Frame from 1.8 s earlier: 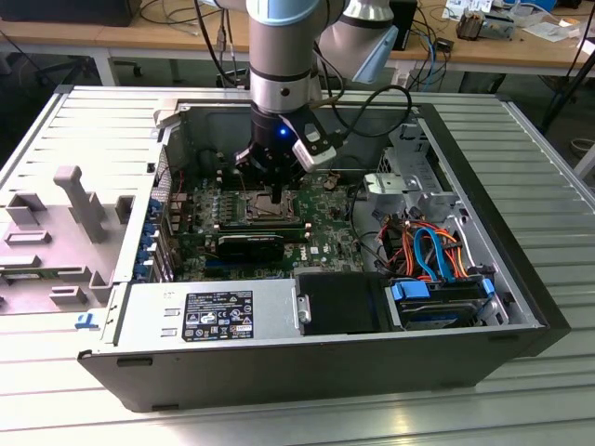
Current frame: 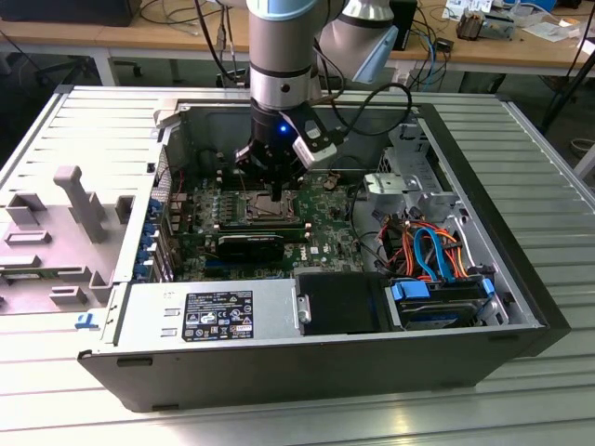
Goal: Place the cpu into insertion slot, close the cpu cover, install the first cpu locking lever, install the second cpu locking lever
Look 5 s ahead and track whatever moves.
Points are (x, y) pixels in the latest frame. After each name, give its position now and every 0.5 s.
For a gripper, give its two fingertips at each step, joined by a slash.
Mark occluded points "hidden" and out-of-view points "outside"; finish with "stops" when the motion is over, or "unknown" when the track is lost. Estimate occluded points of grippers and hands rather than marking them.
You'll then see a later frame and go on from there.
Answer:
gripper: (276, 198)/(276, 198) (276, 197)/(276, 197) (276, 196)/(276, 197) (276, 196)/(276, 196) (276, 196)/(276, 196) (272, 196)/(272, 196) (269, 196)/(268, 196) (267, 196)/(267, 196) (266, 196)/(266, 196) stops

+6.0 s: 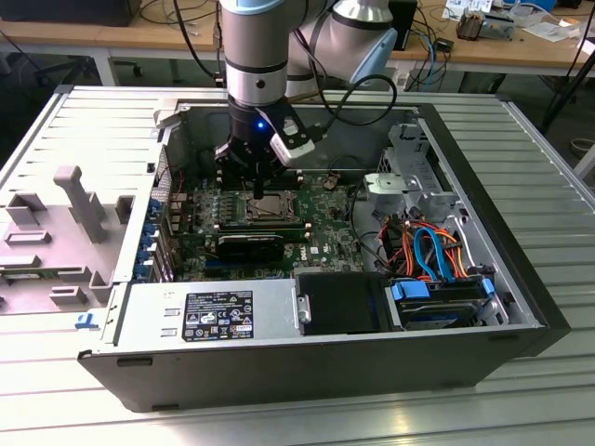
gripper: (259, 196)/(258, 196) (259, 196)/(258, 196) (257, 196)/(257, 196) (255, 196)/(254, 196) (252, 196)/(252, 196) (249, 196)/(248, 196) (246, 196)/(246, 196) (243, 196)/(242, 196) (241, 196)/(241, 196) (238, 196)/(237, 196) (235, 196)/(235, 196)

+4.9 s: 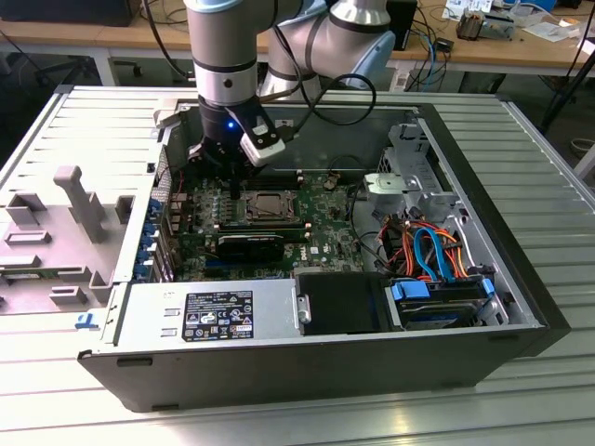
gripper: (236, 196)/(235, 196) (232, 196)/(232, 196) (232, 196)/(232, 196) (232, 195)/(232, 195) (231, 194)/(231, 194) (231, 193)/(230, 193) (228, 191)/(228, 191) (228, 188)/(227, 188) (227, 183)/(227, 183) (227, 178)/(226, 178) (226, 168)/(226, 168)

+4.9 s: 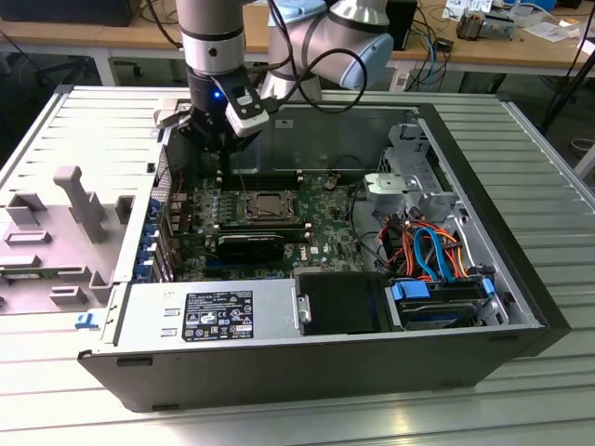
gripper: (226, 170)/(226, 170) (227, 167)/(227, 167) (228, 167)/(228, 167) (230, 167)/(229, 167) (231, 167)/(230, 167) (232, 167)/(232, 167) (234, 167)/(233, 167) (236, 167)/(235, 167) (237, 167)/(237, 167) (240, 167)/(240, 167) (243, 167)/(242, 167)

